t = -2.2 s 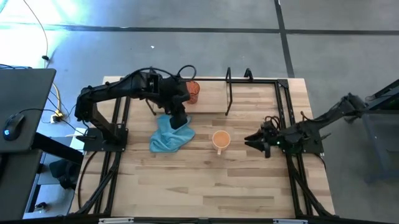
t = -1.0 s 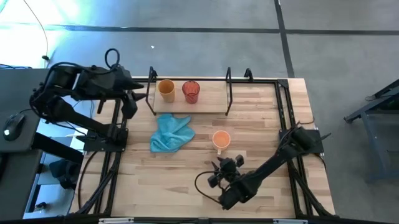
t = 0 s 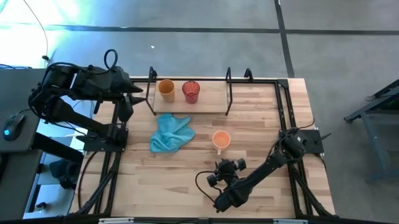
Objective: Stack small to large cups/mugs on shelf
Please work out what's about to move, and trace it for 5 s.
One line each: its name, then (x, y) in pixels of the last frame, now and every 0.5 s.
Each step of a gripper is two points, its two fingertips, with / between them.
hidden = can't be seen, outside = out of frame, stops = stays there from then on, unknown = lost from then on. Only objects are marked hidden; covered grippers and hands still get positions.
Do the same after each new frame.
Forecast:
pale orange mug: (221, 141) (221, 141) (221, 141) (221, 141) (216, 139) (212, 138) (211, 131) (213, 118) (211, 107) (212, 102) (213, 99)
robot's left gripper: (143, 92)/(145, 99) (143, 93)/(145, 100) (143, 93)/(145, 100) (143, 93)/(145, 101) (141, 92)/(142, 100) (140, 92)/(142, 100) (140, 92)/(142, 100) (140, 93)/(141, 101) (133, 90)/(134, 98) (129, 90)/(131, 97) (130, 90)/(131, 97)
robot's right gripper: (216, 162)/(221, 159) (216, 159)/(221, 157) (215, 154)/(220, 152) (216, 153)/(221, 151) (218, 150)/(218, 150) (217, 149)/(217, 149) (213, 143)/(213, 143) (215, 128)/(215, 128) (211, 117)/(211, 117) (213, 113)/(213, 113) (214, 110)/(214, 110)

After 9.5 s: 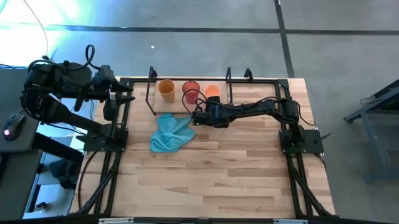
robot's left gripper: (133, 91)/(135, 98) (133, 91)/(135, 98) (133, 91)/(135, 99) (134, 92)/(135, 99) (134, 92)/(135, 99) (136, 91)/(137, 98) (144, 88)/(145, 96) (156, 80)/(157, 88) (161, 71)/(162, 81) (155, 60)/(156, 72) (139, 61)/(140, 74)
robot's right gripper: (212, 105)/(213, 105) (210, 105)/(214, 105) (209, 107)/(213, 107) (210, 111)/(214, 110) (211, 127)/(215, 126) (211, 141)/(216, 140) (224, 127)/(228, 124) (250, 102)/(254, 97) (284, 79)/(286, 73) (320, 65)/(322, 58) (346, 78)/(345, 70)

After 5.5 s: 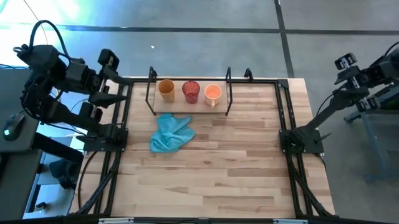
robot's left gripper: (134, 85)/(130, 98) (134, 93)/(129, 104) (133, 95)/(128, 106) (127, 81)/(124, 92) (114, 62)/(114, 73) (101, 70)/(101, 79) (106, 88)/(105, 96) (122, 99)/(120, 107) (133, 108)/(131, 116) (138, 113)/(136, 120) (141, 115)/(139, 123)
robot's right gripper: (339, 92)/(336, 86) (320, 106)/(315, 101) (322, 112)/(317, 107) (339, 96)/(335, 90) (341, 67)/(338, 62) (337, 69)/(333, 65) (324, 86)/(321, 80) (317, 99)/(314, 94) (318, 101)/(314, 96) (319, 100)/(315, 95) (322, 97)/(317, 92)

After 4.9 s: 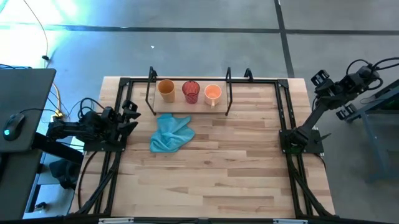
robot's left gripper: (141, 115)/(138, 123) (152, 125)/(149, 132) (156, 129)/(154, 135) stops
robot's right gripper: (321, 98)/(317, 93) (321, 97)/(317, 92) (319, 95)/(315, 90) (318, 94)/(314, 90) (311, 104)/(307, 99) (309, 132)/(305, 127) (301, 146)/(296, 141) (294, 149)/(290, 144) (288, 155)/(283, 150) (286, 163)/(281, 159) (283, 173)/(278, 169)

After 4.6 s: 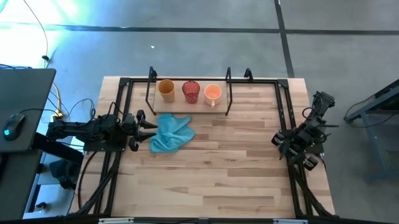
robot's right gripper: (287, 164)/(282, 160) (279, 173)/(275, 169) (263, 158)/(261, 153) (259, 152)/(257, 148) (258, 148)/(255, 144) (256, 143)/(254, 139) (251, 133)/(250, 129) stops

